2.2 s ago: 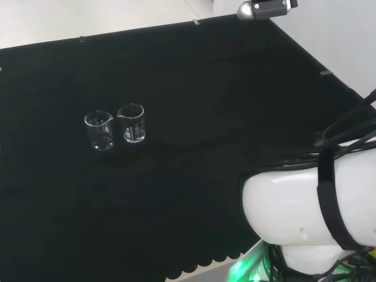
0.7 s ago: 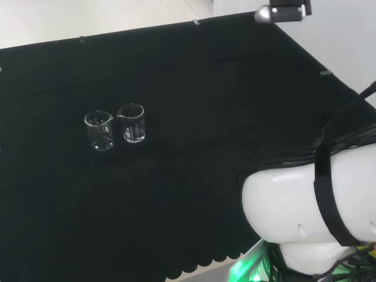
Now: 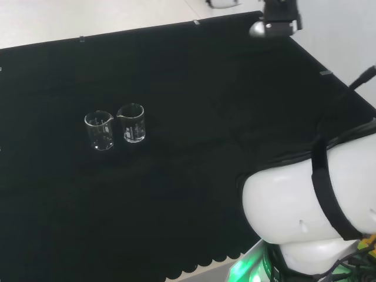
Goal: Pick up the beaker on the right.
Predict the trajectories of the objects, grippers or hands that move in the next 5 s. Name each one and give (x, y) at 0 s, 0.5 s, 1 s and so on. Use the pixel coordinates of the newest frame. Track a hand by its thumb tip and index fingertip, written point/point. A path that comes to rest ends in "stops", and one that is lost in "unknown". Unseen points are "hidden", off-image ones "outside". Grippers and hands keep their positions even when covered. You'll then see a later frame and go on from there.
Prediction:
white and black robot hand: (207, 1)/(211, 0) (196, 12)/(199, 0) (206, 21)/(207, 6) (216, 29)/(216, 12) (207, 44)/(207, 22) (198, 60)/(197, 32) (189, 75)/(187, 41) (181, 85)/(176, 51) (170, 92)/(164, 58) (164, 98)/(158, 65) (160, 104)/(153, 71)

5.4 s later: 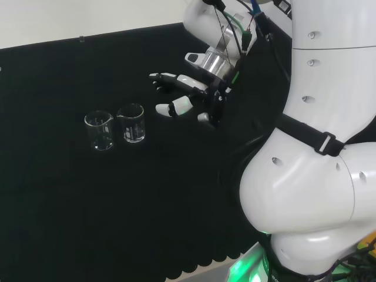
white and black robot hand: (157, 108)/(150, 75) (150, 113)/(145, 80) (147, 117)/(142, 84) (145, 120)/(140, 89) (142, 122)/(137, 90) (139, 123)/(136, 92) (135, 126)/(132, 93) (133, 125)/(130, 94) (130, 125)/(128, 94) (128, 126)/(124, 96) (125, 127)/(121, 98)

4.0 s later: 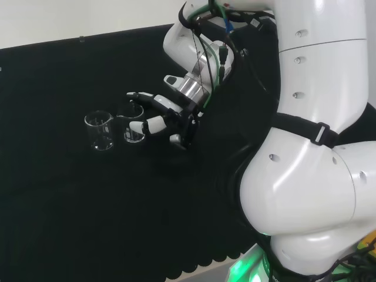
clear glass beaker: (132, 123) (132, 123) (132, 123) (132, 123) (131, 123) (130, 123) (130, 123) (131, 123) (133, 119) (137, 113) (140, 110)
white and black robot hand: (130, 125)/(128, 94) (128, 126)/(124, 96) (125, 127)/(121, 98) (125, 126)/(120, 99) (124, 128)/(119, 101) (123, 130)/(118, 103) (122, 129)/(120, 106) (121, 127)/(124, 110) (123, 124)/(127, 108) (127, 120)/(131, 101) (130, 117)/(133, 97)

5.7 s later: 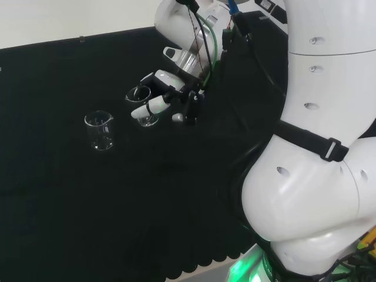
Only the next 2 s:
clear glass beaker: (143, 106) (140, 106) (139, 106) (137, 105) (137, 101)
white and black robot hand: (132, 115)/(135, 94) (130, 115)/(131, 95) (129, 116)/(129, 96) (128, 115)/(128, 95) (127, 111)/(127, 90)

